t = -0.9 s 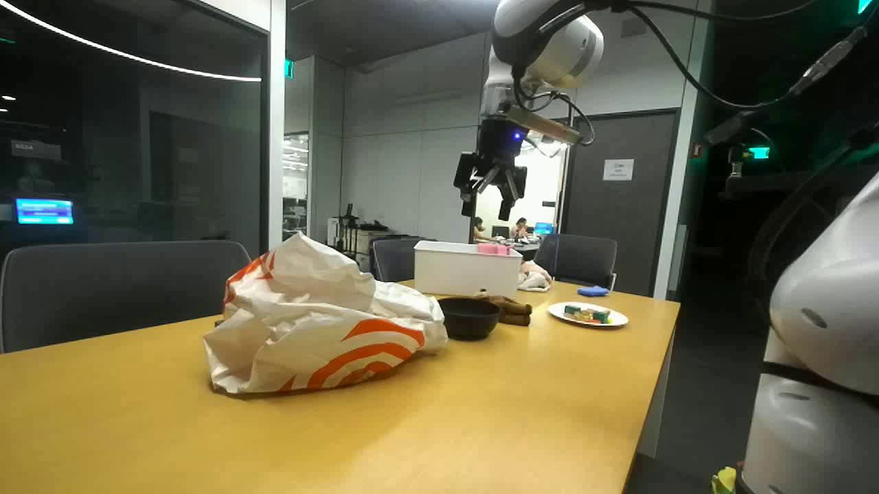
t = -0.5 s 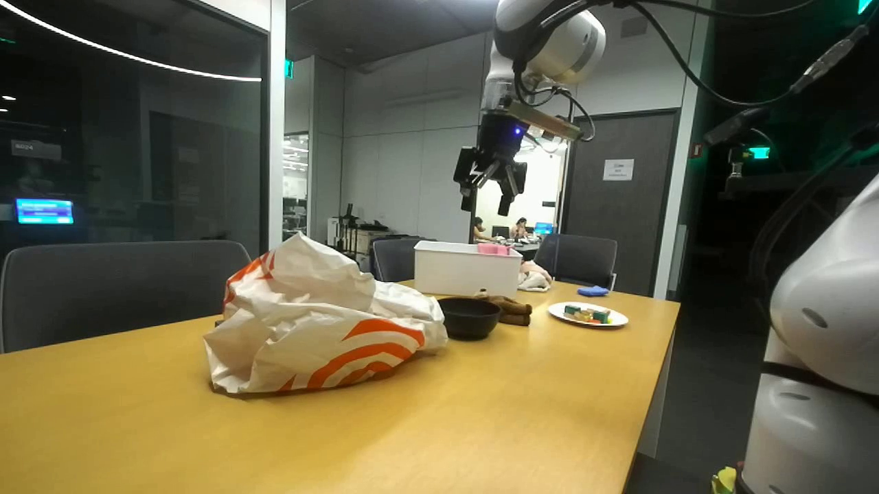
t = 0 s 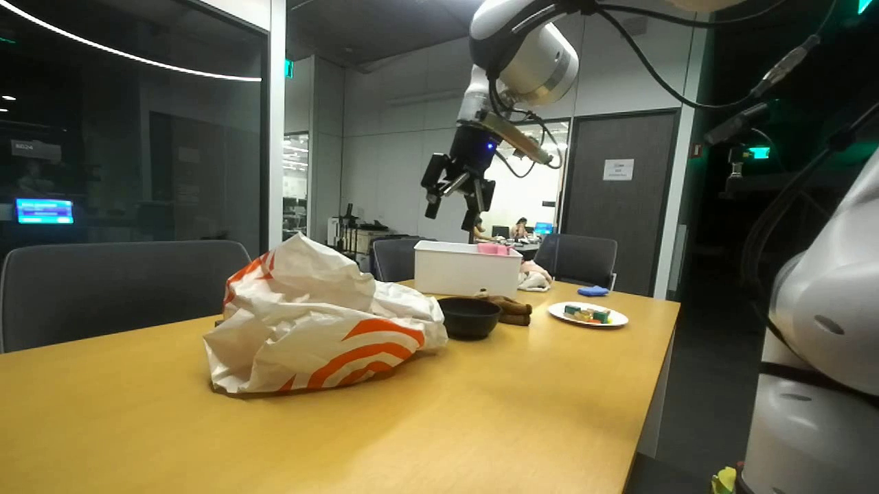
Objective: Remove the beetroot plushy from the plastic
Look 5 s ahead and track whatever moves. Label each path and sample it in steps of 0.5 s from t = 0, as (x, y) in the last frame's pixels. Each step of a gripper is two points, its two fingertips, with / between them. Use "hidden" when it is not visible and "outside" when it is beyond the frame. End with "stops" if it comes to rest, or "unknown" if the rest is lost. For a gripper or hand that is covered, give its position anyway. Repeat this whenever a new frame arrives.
gripper: (466, 230)/(433, 220) (419, 244)/(389, 216) (395, 271)/(367, 235) (404, 311)/(372, 291) (394, 306)/(363, 292) (389, 320)/(360, 312) (381, 325)/(351, 316) (377, 330)/(346, 321) (377, 336)/(360, 334) (373, 331)/(368, 330) (376, 286)/(372, 284)

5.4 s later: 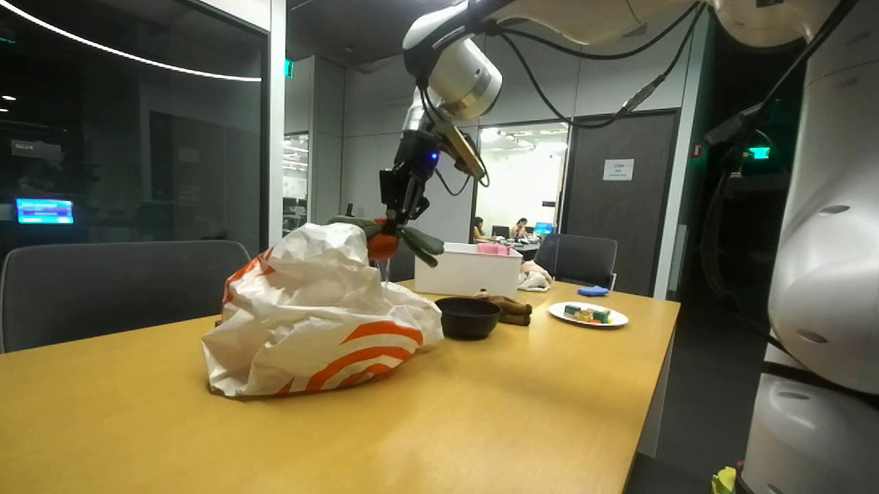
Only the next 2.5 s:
red beetroot plushy with green leaves: (386, 240) (434, 219) (473, 221) (486, 263) (475, 317) (468, 346)
gripper: (396, 237)/(392, 235) (439, 198)/(435, 196) (488, 213)/(483, 212) (496, 248)/(491, 248) (493, 265)/(478, 264) (468, 243)/(434, 235)

